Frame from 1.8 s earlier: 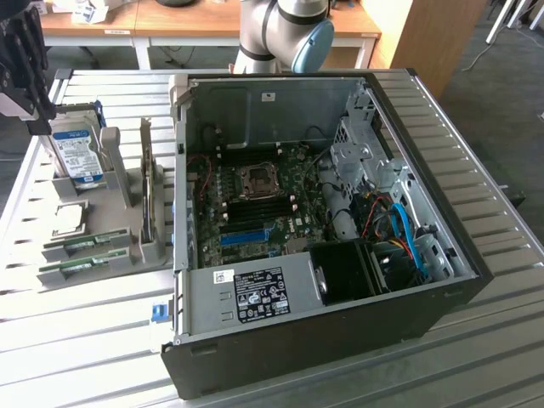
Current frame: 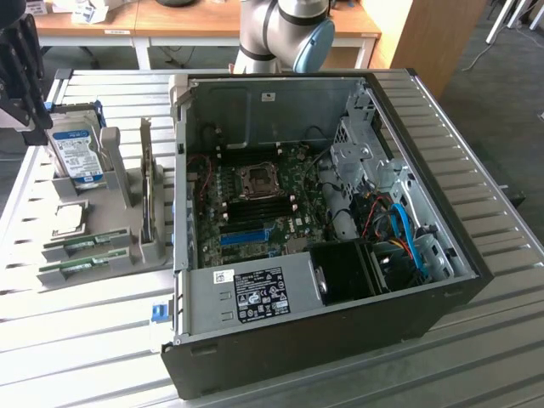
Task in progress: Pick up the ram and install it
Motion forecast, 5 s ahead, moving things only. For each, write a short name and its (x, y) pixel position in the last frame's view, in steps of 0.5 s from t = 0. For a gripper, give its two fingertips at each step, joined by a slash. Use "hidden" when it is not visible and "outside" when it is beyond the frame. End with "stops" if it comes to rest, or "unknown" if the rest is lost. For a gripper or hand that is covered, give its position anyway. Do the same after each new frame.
black robot gripper: (37, 145)/(19, 131) (39, 149)/(21, 136) (41, 153)/(24, 141) (43, 157)/(27, 147) (46, 163)/(30, 153) (49, 169)/(33, 160) (52, 175)/(36, 166) (55, 181)/(40, 173) (57, 187)/(43, 180) (60, 193)/(46, 187) (63, 199)/(48, 193)

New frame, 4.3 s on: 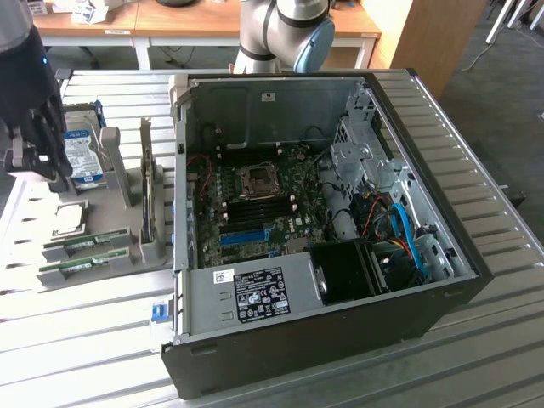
black robot gripper: (59, 191)/(44, 184) (62, 196)/(48, 190) (64, 202)/(50, 197) (67, 207)/(54, 203) (67, 208)/(54, 205) (68, 210)/(55, 207) (67, 213)/(55, 211) (66, 219)/(53, 218) (64, 225)/(51, 225) (64, 230)/(49, 230) (64, 230)/(50, 231)

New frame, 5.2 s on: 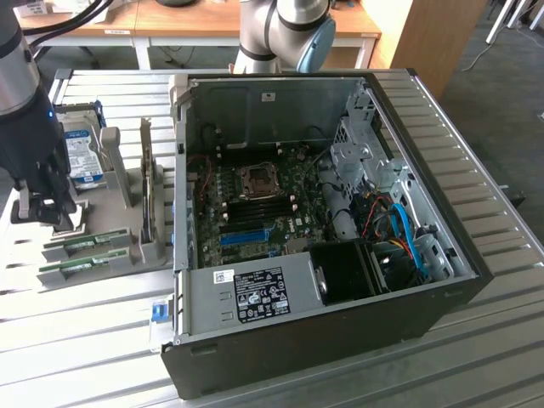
black robot gripper: (64, 230)/(50, 231) (66, 235)/(53, 237) (69, 239)/(57, 242) (72, 244)/(60, 248) (73, 247)/(61, 251) (73, 249)/(62, 253) (74, 251)/(63, 256) (75, 253)/(64, 258) (76, 256)/(66, 261) (78, 258)/(68, 263) (80, 261)/(71, 266)

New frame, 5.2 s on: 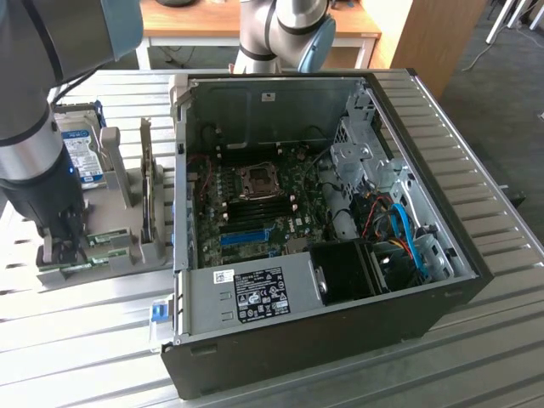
black robot gripper: (81, 262)/(71, 267) (82, 264)/(72, 270) (83, 265)/(74, 271) (84, 264)/(75, 271) (84, 263)/(76, 270) (86, 263)/(78, 270) (86, 262)/(79, 269) stops

